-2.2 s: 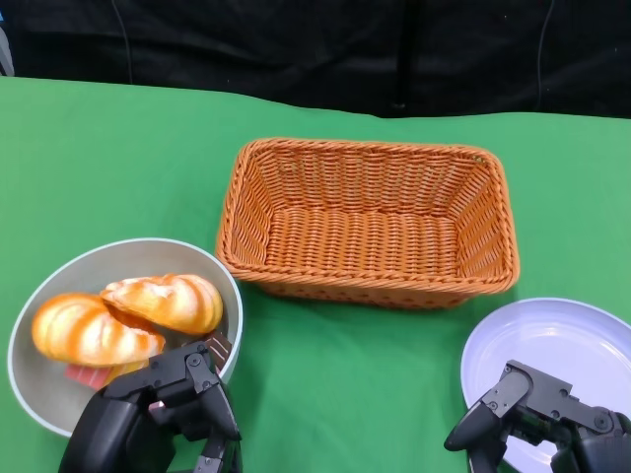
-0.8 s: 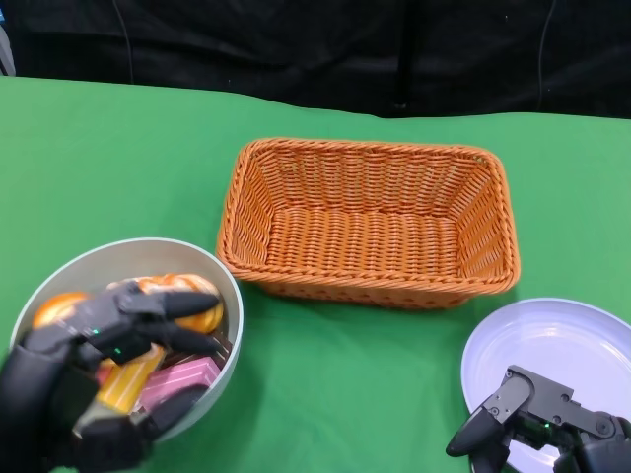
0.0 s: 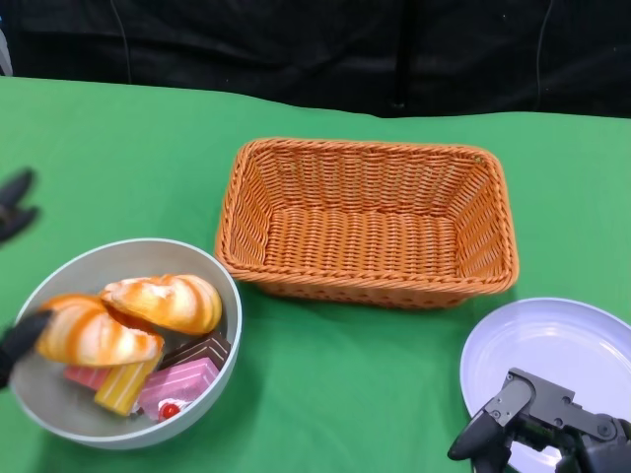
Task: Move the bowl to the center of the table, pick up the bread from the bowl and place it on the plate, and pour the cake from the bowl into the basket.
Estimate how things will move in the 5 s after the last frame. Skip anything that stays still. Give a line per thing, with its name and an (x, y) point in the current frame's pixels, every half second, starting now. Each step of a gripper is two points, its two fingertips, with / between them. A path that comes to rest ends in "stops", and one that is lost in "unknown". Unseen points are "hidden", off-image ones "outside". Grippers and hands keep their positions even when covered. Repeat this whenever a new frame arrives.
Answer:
pale gray-green bowl: (125, 343) (125, 343) (125, 343) (132, 343) (162, 344) (208, 350) (245, 355) (277, 356) (313, 358) (341, 361) (337, 362)
orange wicker basket: (368, 223) (368, 223) (368, 223) (371, 222) (383, 218) (390, 213) stops
croissant bread: (95, 330) (95, 330) (95, 330) (102, 331) (130, 333) (174, 340) (214, 346) (245, 345) (281, 346) (314, 349) (312, 351)
ring-shaped bread: (164, 304) (164, 304) (164, 304) (170, 303) (194, 303) (233, 307) (271, 311) (302, 313) (333, 317) (354, 321) (349, 322)
coral striped cake slice: (89, 371) (89, 371) (89, 371) (95, 371) (123, 373) (166, 380) (201, 384) (229, 382) (258, 379) (282, 378) (281, 382)
yellow striped cake slice: (127, 384) (127, 384) (127, 384) (134, 384) (163, 386) (204, 392) (234, 397) (259, 396) (286, 397) (306, 401) (304, 404)
pink cake slice with cherry: (178, 390) (178, 390) (178, 390) (186, 389) (216, 390) (261, 396) (294, 401) (320, 406) (349, 412) (370, 416) (369, 416)
chocolate striped cake slice: (196, 356) (196, 356) (196, 356) (202, 355) (229, 355) (270, 360) (303, 365) (329, 370) (355, 375) (373, 378) (371, 378)
left gripper: (51, 311)/(33, 170) (21, 290)/(0, 225) (19, 293)/(6, 270) (31, 290)/(29, 284) (43, 287)/(65, 301) (68, 288)/(101, 311) (99, 285)/(134, 310) (129, 274)/(163, 300) (160, 268)/(195, 295) (188, 270)/(223, 298) (195, 272)/(223, 295)
right gripper: (476, 458)/(449, 456) (479, 463)/(452, 460) (481, 467)/(454, 462) (483, 470)/(456, 464) (485, 468)/(457, 462) (485, 465)/(458, 458) (483, 448)/(456, 433) (477, 409)/(446, 373) (445, 390)/(418, 335) (397, 392)/(374, 314) (356, 407)/(327, 306)

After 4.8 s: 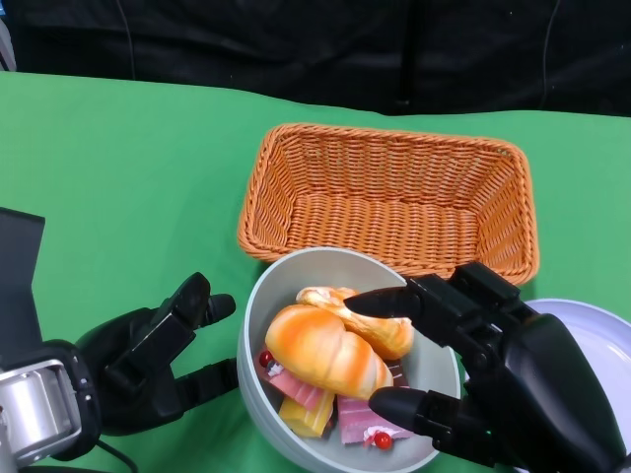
pale gray-green bowl: (348, 363) (319, 362) (315, 363) (327, 366) (344, 369) (351, 368) stops
croissant bread: (326, 352) (290, 351) (285, 352) (296, 357) (311, 364) (317, 365) (318, 363) (318, 347) (371, 329) (459, 309) (548, 289)
ring-shaped bread: (357, 322) (337, 322) (334, 324) (347, 327) (359, 332) (363, 332) (362, 331) (358, 333) (356, 336) (355, 338) (354, 340)
coral striped cake slice: (292, 381) (265, 383) (263, 386) (277, 394) (294, 400) (302, 401) (303, 399) (305, 393) (305, 390) stops
yellow striped cake slice: (311, 405) (295, 402) (293, 404) (308, 410) (327, 415) (334, 415) (333, 413) (335, 410) stops
pink cake slice with cherry: (376, 417) (358, 414) (355, 414) (368, 419) (386, 421) (394, 421) stops
chocolate striped cake slice: (376, 378) (364, 376) (360, 377) hidden hidden hidden hidden hidden hidden hidden (399, 378)
left gripper: (200, 274)/(235, 304) (187, 269)/(205, 282) (185, 271)/(202, 283) (192, 282)/(212, 296) (210, 292)/(230, 307) (218, 286)/(237, 298) (218, 276)/(231, 284) (216, 270)/(225, 278) (213, 268)/(222, 274) (209, 269)/(221, 270) (205, 270)/(219, 267)
right gripper: (370, 400)/(344, 303) (335, 417)/(301, 311) (323, 423)/(290, 307) (309, 423)/(278, 307) (311, 421)/(281, 303) (327, 420)/(295, 329) (339, 403)/(306, 351) (346, 378)/(320, 347) (408, 359)/(383, 330) (507, 344)/(478, 304) (606, 328)/(573, 279)

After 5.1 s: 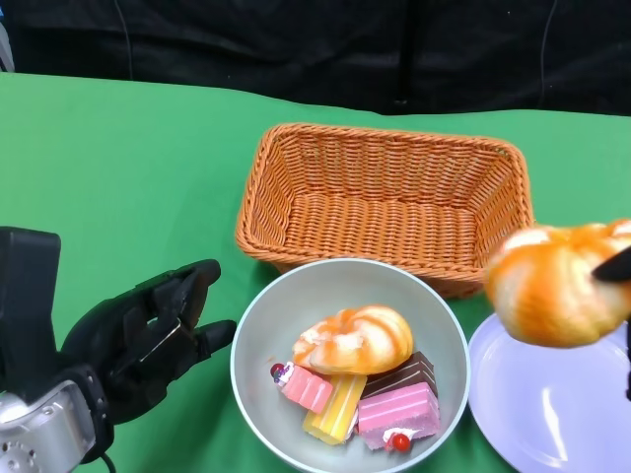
croissant bread: (566, 285) (591, 321) (594, 334) (576, 366) stops
left gripper: (204, 270)/(219, 266) (204, 268)/(221, 264) (203, 270)/(219, 266) (204, 270)/(221, 266) (202, 270)/(219, 266) (201, 270)/(218, 266) (203, 270)/(220, 267) (209, 272)/(227, 270) (212, 272)/(228, 272) stops
right gripper: (626, 325)/(593, 274) (629, 346)/(603, 305) (626, 356)/(596, 307) (597, 382)/(562, 310) (560, 401)/(535, 282) (517, 416)/(499, 257) (451, 410)/(426, 250) (393, 405)/(357, 269) (381, 390)/(348, 289) (369, 375)/(340, 309) (364, 363)/(335, 323)

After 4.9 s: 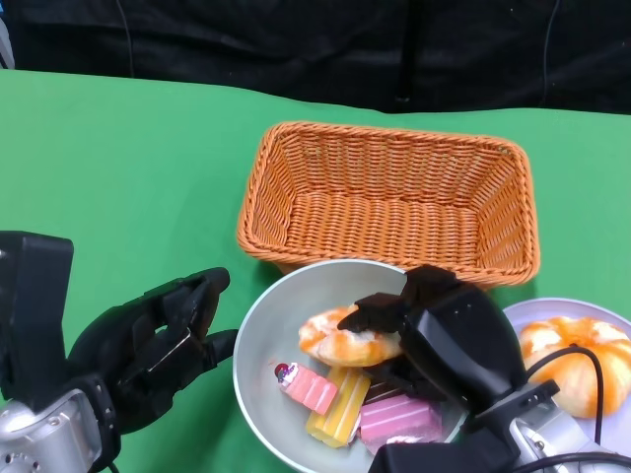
ring-shaped bread: (358, 335) (340, 310) (380, 305) (508, 317) (563, 333) (561, 373) (550, 397) (550, 421) (543, 428) stops
left gripper: (216, 272)/(229, 276) (214, 273)/(227, 277) (212, 271)/(225, 275) (212, 272)/(227, 274) (211, 271)/(227, 273) (212, 270)/(229, 271) (212, 271)/(228, 272) (210, 271)/(227, 271) (209, 271)/(226, 270) (225, 312)/(224, 222) (203, 430)/(272, 316)
right gripper: (364, 366)/(337, 326) (371, 356)/(332, 313) (422, 357)/(374, 307) (544, 370)/(501, 316) (597, 384)/(555, 331) (585, 413)/(545, 355) (553, 438)/(516, 345) (538, 462)/(506, 328) (525, 455)/(503, 304) (510, 457)/(500, 295) (504, 415)/(518, 262)

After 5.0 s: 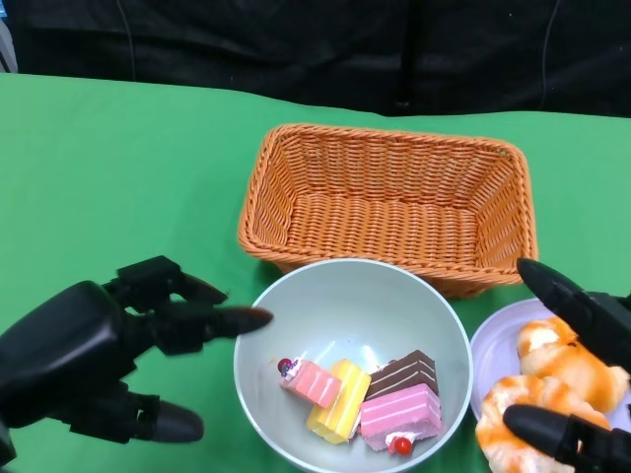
pale gray-green bowl: (351, 368) (351, 368) (351, 368) (351, 368) (352, 368) (326, 312) (342, 248) (397, 211) (420, 175) (394, 149) (337, 160)
coral striped cake slice: (309, 384) (309, 384) (308, 381) (307, 379) (305, 377) (280, 333) (300, 286) (343, 253) hidden (308, 195) hidden
yellow striped cake slice: (337, 403) (337, 403) (337, 403) (336, 402) (334, 399) (321, 352) (343, 295) (377, 271) hidden hidden hidden
pink cake slice with cherry: (398, 420) (398, 420) (398, 420) (396, 423) (392, 428) (391, 362) (417, 277) (443, 238) hidden hidden hidden
chocolate striped cake slice: (399, 377) (399, 377) (399, 377) (399, 380) (399, 384) (393, 314) (404, 242) (421, 221) hidden hidden hidden
left gripper: (203, 430)/(272, 316) (202, 461)/(294, 407) (233, 446)/(310, 418) (244, 435)/(303, 421) (242, 426)/(281, 419) (230, 400)/(244, 394) (263, 360)/(279, 325) (340, 294)/(348, 229) (372, 226)/(363, 166) (342, 155)/(315, 143) (276, 147)/(281, 153)
right gripper: (504, 415)/(518, 262) (539, 371)/(527, 299) (540, 372)/(529, 302) (541, 371)/(532, 301) (542, 369)/(536, 298) (547, 362)/(544, 293) (545, 369)/(544, 305) (531, 391)/(523, 338) (528, 398)/(518, 347) (525, 401)/(516, 351) (525, 402)/(513, 353)

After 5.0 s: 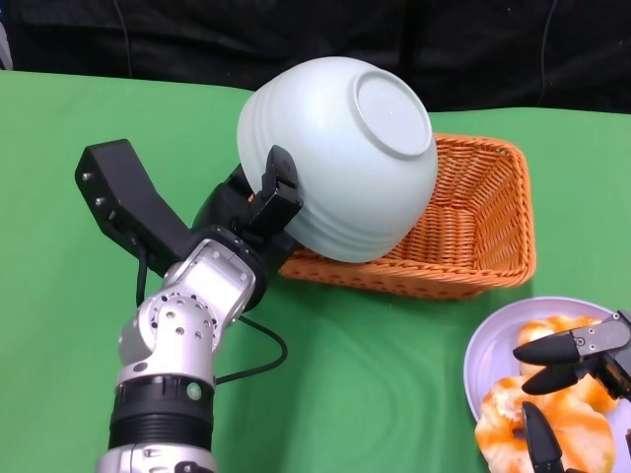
pale gray-green bowl: (337, 160) (381, 113) (397, 118) (363, 225) (338, 328) (309, 366) (295, 367) stops
left gripper: (276, 147)/(281, 153) (297, 125)/(301, 123) (314, 154)/(296, 113) (293, 285)/(294, 202) (249, 408)/(287, 365) (210, 451)/(253, 438) (204, 438)/(248, 418) (235, 403)/(292, 340) (265, 369)/(337, 262) (252, 394)/(295, 354) (242, 414)/(261, 427)
right gripper: (525, 402)/(513, 353) (524, 402)/(512, 352) (527, 403)/(515, 353) (533, 398)/(524, 347) (537, 395)/(527, 345) (536, 392)/(526, 341) (519, 392)/(509, 339) (485, 400)/(471, 348) (451, 408)/(434, 356) (462, 407)/(435, 380) (471, 406)/(437, 400)

